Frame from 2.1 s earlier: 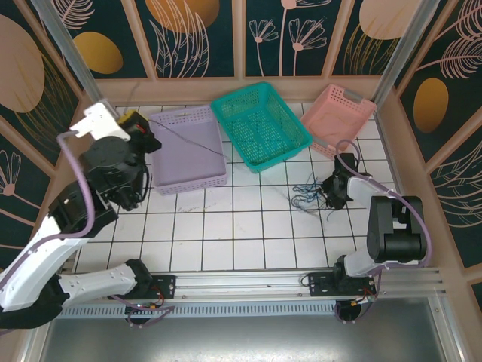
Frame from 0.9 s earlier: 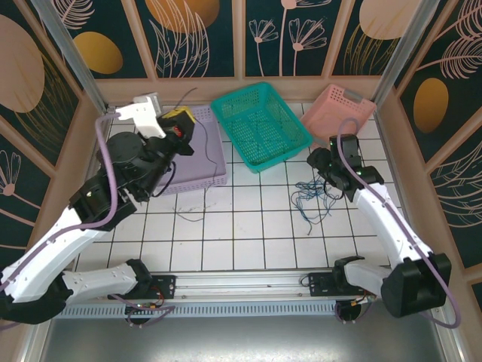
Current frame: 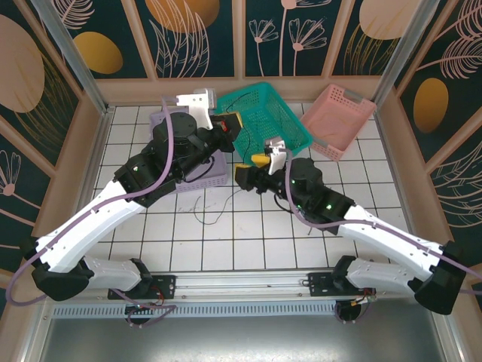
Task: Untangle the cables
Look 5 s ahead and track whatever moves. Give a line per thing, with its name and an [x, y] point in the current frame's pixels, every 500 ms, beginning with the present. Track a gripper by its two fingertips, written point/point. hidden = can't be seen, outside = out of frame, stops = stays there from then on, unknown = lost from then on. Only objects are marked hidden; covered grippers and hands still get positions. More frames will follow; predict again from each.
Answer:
thin black cable: [233, 167] [234, 167] [242, 164] [251, 158] [255, 145] [260, 114] [265, 113] [265, 134] [262, 134] stops
robot's left gripper: [237, 115]/[237, 115] [239, 115]/[239, 115] [216, 108]/[237, 104] [171, 102]/[198, 90] [179, 127]/[202, 118] [186, 154]/[207, 148] [192, 156]/[211, 150] [193, 157]/[211, 151] [194, 157]/[213, 151] [216, 159]/[232, 156] [257, 193]/[267, 193]
robot's right gripper: [236, 166]/[253, 158] [241, 141]/[241, 141] [247, 143]/[247, 143] [254, 131]/[254, 131] [249, 100]/[249, 100] [266, 15]/[266, 15] [275, 33]/[275, 33] [259, 103]/[259, 103] [254, 103]/[265, 108] [302, 132]/[310, 140] [315, 203]/[322, 214]

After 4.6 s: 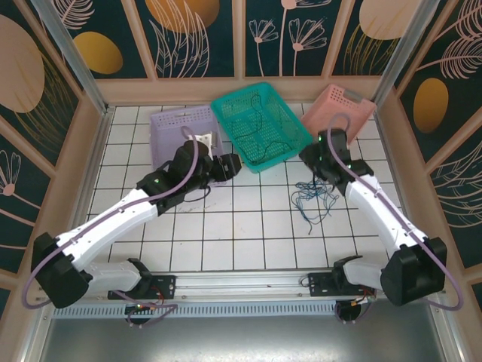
thin blue cable: [316, 197] [316, 197] [316, 197] [315, 191] [313, 165] [310, 132] [300, 118] [288, 119] [290, 110] [292, 101] [291, 97]
thin black cable: [312, 201] [312, 201] [312, 201] [310, 201] [306, 200] [303, 196] [298, 186] [294, 191] [291, 194] [289, 196] [288, 197]
tangle of blue and black cables: [310, 202] [310, 202] [310, 202] [308, 201] [304, 198] [299, 190] [289, 179] [281, 186] [276, 194] [271, 202] [268, 202]
robot's left gripper: [225, 162]/[238, 160] [261, 197]/[272, 197] [275, 199]/[288, 200] [283, 192]/[298, 191] [271, 183]/[286, 180] [270, 169]/[284, 165] [265, 162]/[281, 166] [276, 147]/[293, 158] [273, 168]/[281, 173] [260, 186]/[269, 190] [248, 161]/[264, 164]
robot's right gripper: [305, 153]/[313, 161] [316, 208]/[322, 218] [317, 214]/[317, 214] [318, 181]/[318, 181] [321, 143]/[321, 144] [326, 95]/[327, 95] [310, 88]/[310, 88] [294, 98]/[294, 98] [305, 80]/[305, 80] [327, 39]/[327, 39] [324, 44]/[324, 44]

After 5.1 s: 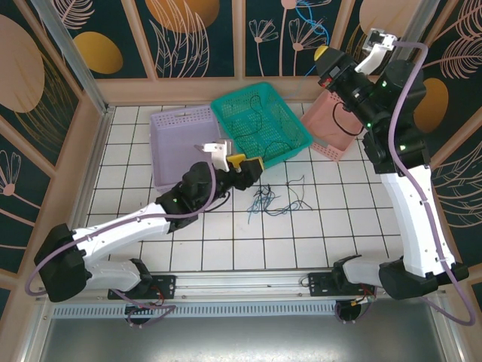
thin blue cable: [291, 97] [287, 103] [285, 105] [282, 106] [280, 109] [282, 113] [279, 109] [272, 107] [256, 115] [244, 129] [243, 143]
robot's left gripper: [244, 156]/[260, 158] [243, 144]/[252, 138] [250, 159]/[258, 153] [252, 162]/[259, 157] [257, 162]/[257, 162] [239, 193]/[239, 193] [232, 195]/[233, 194] [204, 140]/[222, 137] [223, 93]/[247, 95] [222, 85]/[219, 69] [225, 101]/[218, 82]
robot's right gripper: [321, 49]/[321, 49] [312, 71]/[312, 71] [300, 78]/[300, 78] [298, 80]/[298, 80] [299, 79]/[299, 79] [318, 57]/[318, 57] [309, 52]/[309, 52] [305, 57]/[305, 57] [281, 60]/[281, 60] [261, 99]/[261, 99] [256, 114]/[256, 114]

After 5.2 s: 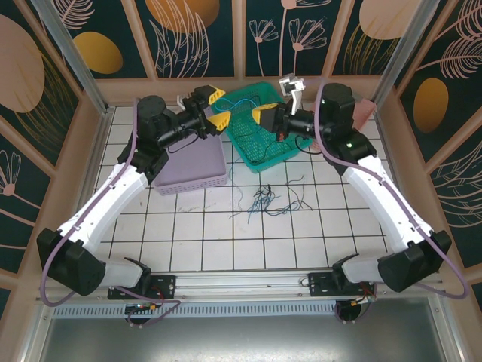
thin blue cable: [242, 149] [240, 152] [239, 154] [237, 157] [232, 158] [228, 158] [230, 147] [235, 124] [220, 114] [211, 113] [197, 118]
robot's left gripper: [228, 111]/[223, 92] [230, 130]/[230, 114] [229, 132]/[231, 121] [228, 130]/[228, 129] [211, 105]/[211, 105] [197, 96]/[196, 94] [161, 88]/[160, 72] [201, 121]/[209, 118] [202, 111]/[222, 117] [211, 108]/[211, 108] [198, 98]/[198, 98]
robot's right gripper: [253, 113]/[253, 113] [247, 129]/[247, 129] [247, 135]/[247, 134] [245, 139]/[245, 139] [244, 151]/[244, 150] [233, 154]/[233, 154] [233, 115]/[234, 115] [233, 74]/[234, 74] [224, 75]/[224, 75] [220, 77]/[220, 77] [229, 63]/[237, 75]

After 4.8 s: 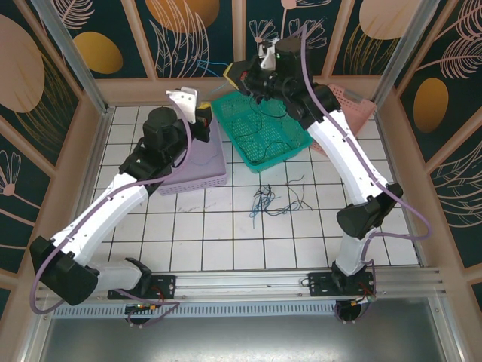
thin blue cable: [206, 112] [189, 127] [191, 139] [191, 146] stops
thin black cable: [288, 197] [288, 197] [288, 197] [288, 197] [288, 197] [288, 197] [288, 197] [288, 197] [289, 191] [297, 172] [314, 157]
tangle of blue and black cables: [268, 203] [268, 203] [268, 203] [268, 203] [268, 203] [268, 203] [268, 203] [268, 203] [261, 204] [251, 205] [247, 205]
robot's left gripper: [207, 105]/[207, 105] [189, 91]/[189, 91] [183, 104]/[183, 104] [178, 132]/[195, 127] [187, 127]/[199, 121] [231, 198]/[242, 197] [247, 202]/[260, 203] [253, 204]/[267, 205] [246, 206]/[246, 206] [229, 212]/[229, 212] [225, 214]/[225, 214]
robot's right gripper: [226, 74]/[226, 74] [242, 63]/[251, 75] [252, 92]/[261, 103] [257, 123]/[266, 133] [283, 179]/[290, 188] [287, 204]/[294, 211] [305, 186]/[314, 193] [301, 186]/[308, 189] [314, 177]/[315, 177] [348, 139]/[348, 139] [384, 118]/[384, 118]

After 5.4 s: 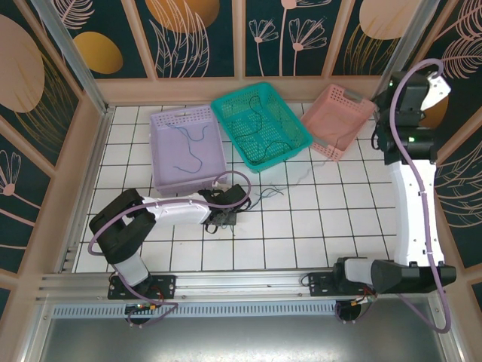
thin black cable: [333, 149] [343, 134] [382, 87] [324, 81] [308, 97] [299, 105] [289, 113] [280, 121] [277, 116] [275, 113] [274, 109]
robot's left gripper: [223, 215]/[223, 215] [227, 209]/[227, 209] [220, 209]/[228, 210] [234, 154]/[254, 150] [240, 66]/[251, 54] [278, 68]/[281, 49] [282, 84]/[278, 62] [267, 70]/[264, 57] [258, 52]/[258, 51] [255, 37]/[255, 37] [235, 29]/[240, 13]
robot's right gripper: [403, 97]/[403, 98] [395, 66]/[395, 66] [421, 20]/[422, 21] [368, 12]/[368, 13] [316, 34]/[316, 34] [306, 51]/[306, 51] [294, 69]/[294, 69] [288, 83]/[288, 83] [283, 90]/[283, 90] [279, 97]/[279, 97] [283, 61]/[283, 61]

